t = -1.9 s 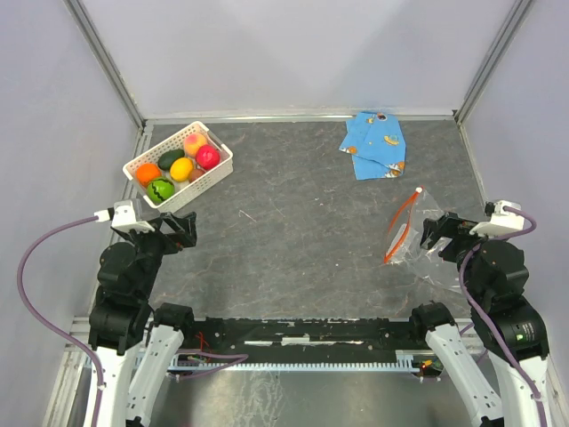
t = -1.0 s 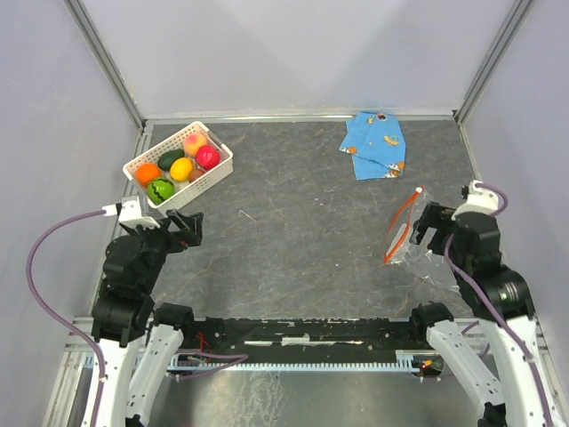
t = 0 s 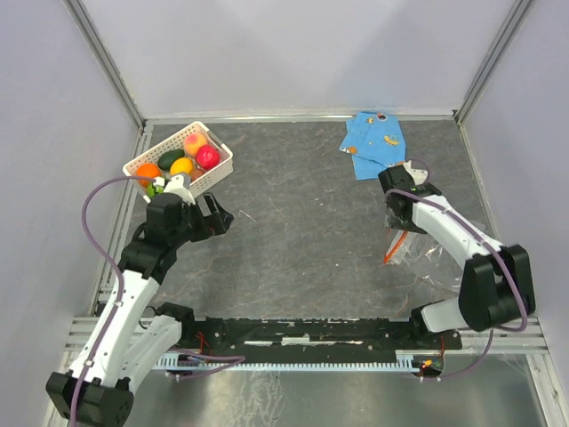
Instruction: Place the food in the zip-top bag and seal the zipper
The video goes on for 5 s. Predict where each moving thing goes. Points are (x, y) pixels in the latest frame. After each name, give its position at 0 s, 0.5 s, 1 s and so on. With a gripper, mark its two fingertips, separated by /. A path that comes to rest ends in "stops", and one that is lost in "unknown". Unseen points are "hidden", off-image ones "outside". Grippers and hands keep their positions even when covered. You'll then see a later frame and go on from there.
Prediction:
clear zip-top bag with orange zipper: (434, 242) (422, 237) (398, 227) (367, 213) (350, 211) (340, 207) (330, 206) (323, 197) (333, 197) (341, 201) (342, 204)
robot's left gripper: (205, 223)/(231, 216) (217, 227)/(241, 221) (246, 232)/(268, 224) (282, 206)/(302, 199) (304, 208)/(322, 203) (304, 208)/(309, 207) (289, 213)/(289, 213) (280, 203)/(280, 203) (280, 200)/(299, 196) (224, 186)/(248, 176) (160, 184)/(185, 170)
robot's right gripper: (398, 227)/(418, 230) (406, 226)/(406, 226) (380, 213)/(380, 213) (351, 205)/(351, 205) (334, 206)/(334, 206) (337, 205)/(337, 205) (347, 200)/(347, 200) (346, 193)/(346, 193) (351, 193)/(351, 193) stops

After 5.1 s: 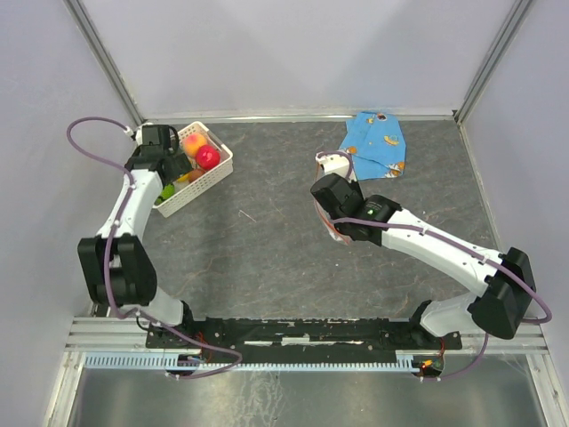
clear zip-top bag with orange zipper: (341, 204) (340, 204) (338, 206) (337, 206) (337, 206) (337, 206) (336, 207) (336, 208) (334, 208) (330, 208) (328, 207)
small green toy watermelon: (161, 190) (163, 189) (164, 189) (165, 186) (168, 174) (202, 175) (258, 190) (291, 194) (301, 203) (301, 214) (298, 210)
robot's left gripper: (157, 184)/(182, 170) (148, 187)/(171, 174) (152, 191)/(174, 179) (154, 193)/(176, 181) (156, 178)/(178, 165) (192, 182)/(210, 169) (251, 194)/(266, 184) (288, 198)/(301, 190) (289, 207)/(304, 198) (286, 215)/(308, 209) (279, 210)/(305, 206)
robot's right gripper: (350, 197)/(350, 197) (349, 199)/(349, 199) (347, 201)/(347, 201) (347, 201)/(347, 201) (347, 201)/(347, 201) (345, 199)/(345, 199) (341, 201)/(341, 201) (334, 204)/(334, 204) (330, 201)/(330, 201) (321, 202)/(321, 202) (313, 203)/(313, 203)

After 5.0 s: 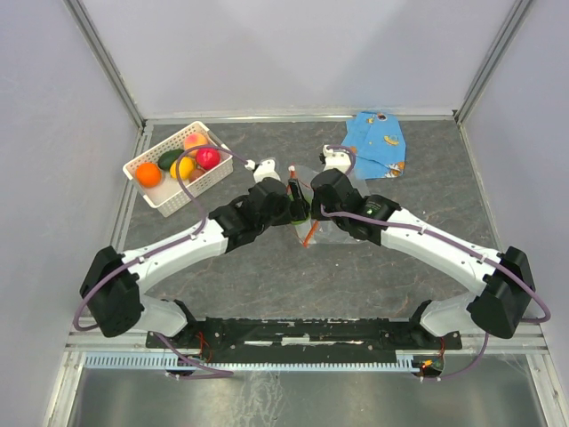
clear zip-top bag with orange zipper: (328, 207) (322, 207) (317, 210) (316, 213) (317, 212) (321, 206) (324, 200) (328, 194) (329, 192) (326, 193) (322, 196)
small green toy watermelon: (298, 210) (295, 212) (305, 218) (312, 221) (314, 221) (321, 218) (327, 214) (334, 211) (334, 208) (327, 207) (325, 209)
robot's left gripper: (282, 210)/(307, 205) (272, 211)/(300, 208) (273, 210)/(302, 207) (260, 219)/(282, 215) (277, 217)/(277, 217) (281, 192)/(281, 192) (282, 190)/(282, 190) (273, 190)/(290, 187) (220, 178)/(244, 167) (177, 173)/(203, 163) (166, 161)/(191, 156)
robot's right gripper: (314, 204)/(314, 204) (312, 203)/(312, 203) (311, 204)/(311, 204) (310, 203)/(310, 203) (316, 203)/(316, 203) (338, 188)/(338, 188) (350, 178)/(350, 178) (350, 177)/(350, 177) (347, 178)/(347, 178) (340, 181)/(340, 181) (334, 186)/(334, 186)

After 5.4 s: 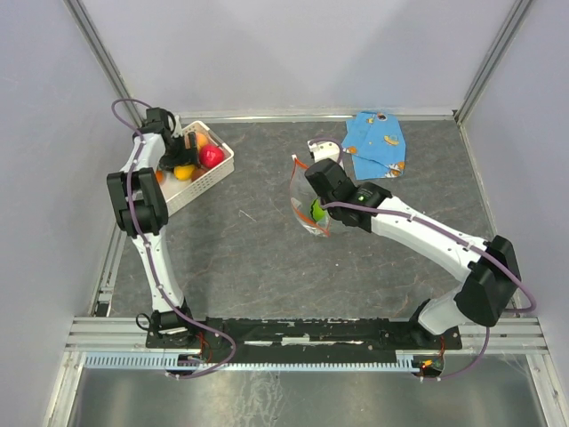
clear zip-top bag with orange zipper: (320, 197) (319, 199) (318, 201) (317, 202) (316, 203) (314, 205) stops
yellow lemon: (184, 168) (185, 166) (187, 163) (181, 161) (176, 163) (176, 166) (176, 172) (173, 181) (171, 181) (173, 182) (176, 178)
robot's left gripper: (178, 171)/(201, 166) (180, 172)/(202, 167) (185, 169)/(201, 165) (177, 167)/(195, 162) (169, 168)/(188, 160) (170, 172)/(187, 163) (164, 176)/(184, 164) (160, 182)/(180, 170) (161, 184)/(181, 174) (166, 185)/(184, 176) (168, 179)/(186, 168)
robot's right gripper: (331, 191)/(331, 191) (329, 193)/(329, 193) (329, 195)/(329, 195) (327, 197)/(327, 197) (326, 196)/(326, 196) (324, 198)/(324, 198) stops

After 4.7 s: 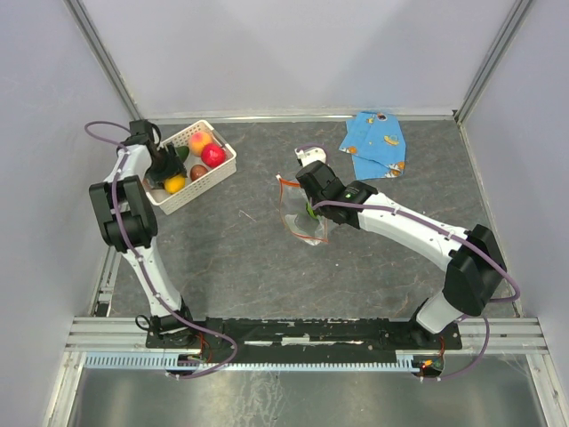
yellow lemon: (174, 182) (179, 174) (207, 184) (249, 197) (277, 204) (278, 210) (269, 211) (268, 211) (288, 217) (306, 222) (305, 222)
robot's left gripper: (167, 187)/(186, 177) (172, 176)/(190, 165) (202, 184)/(219, 175) (246, 200)/(262, 192) (275, 206)/(290, 198) (272, 212)/(289, 203) (259, 212)/(279, 203) (258, 210)/(279, 200) (253, 211)/(277, 200) (248, 218)/(269, 209) (264, 217)/(264, 217)
robot's right gripper: (321, 200)/(321, 200) (321, 199)/(321, 199) (319, 198)/(319, 198) (315, 198)/(315, 198) (308, 199)/(308, 199) (304, 201)/(304, 201) (297, 204)/(297, 204) (293, 204)/(293, 204) (292, 203)/(292, 203) (293, 203)/(293, 203) (297, 203)/(297, 203)

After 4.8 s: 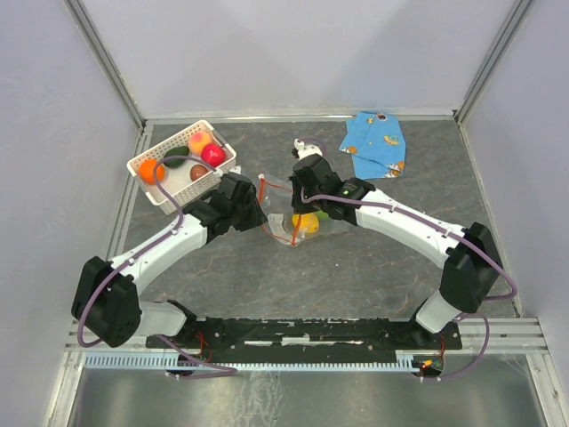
clear zip-top bag with orange zipper: (304, 210) (300, 198) (295, 186) (314, 189) (317, 190) (316, 189) (316, 190) (316, 191) (315, 193) (315, 196) (315, 197)
small green toy watermelon: (321, 209) (309, 203) (297, 197) (321, 199) (327, 200) (326, 200) stops
yellow lemon: (306, 222) (304, 221) (301, 220) (331, 216) (337, 216) (336, 217) stops
red apple: (213, 155) hidden hidden hidden (213, 155) (213, 156) (213, 157) (213, 158) (208, 158) (203, 161) (203, 166)
small brown fruit: (198, 173) (198, 173) (198, 173) hidden (198, 173) (198, 173) (199, 173) (199, 174) (198, 175) (195, 178) (185, 186)
robot's left gripper: (260, 221)/(266, 219) (268, 186)/(268, 186) (268, 184)/(269, 184) (224, 169)/(246, 158) (199, 163)/(219, 148) (201, 154)/(220, 141) (203, 162)/(222, 150) (204, 163)/(223, 152) (199, 163)/(217, 151) (190, 158)/(206, 147) (188, 166)/(207, 155)
robot's right gripper: (294, 203)/(294, 203) (309, 188)/(309, 188) (324, 174)/(324, 174) (331, 171)/(331, 171) (327, 173)/(327, 173) (322, 176)/(322, 176) (322, 177)/(322, 177) (320, 179)/(320, 179) (322, 184)/(322, 184) (323, 189)/(323, 189) (323, 190)/(323, 190)

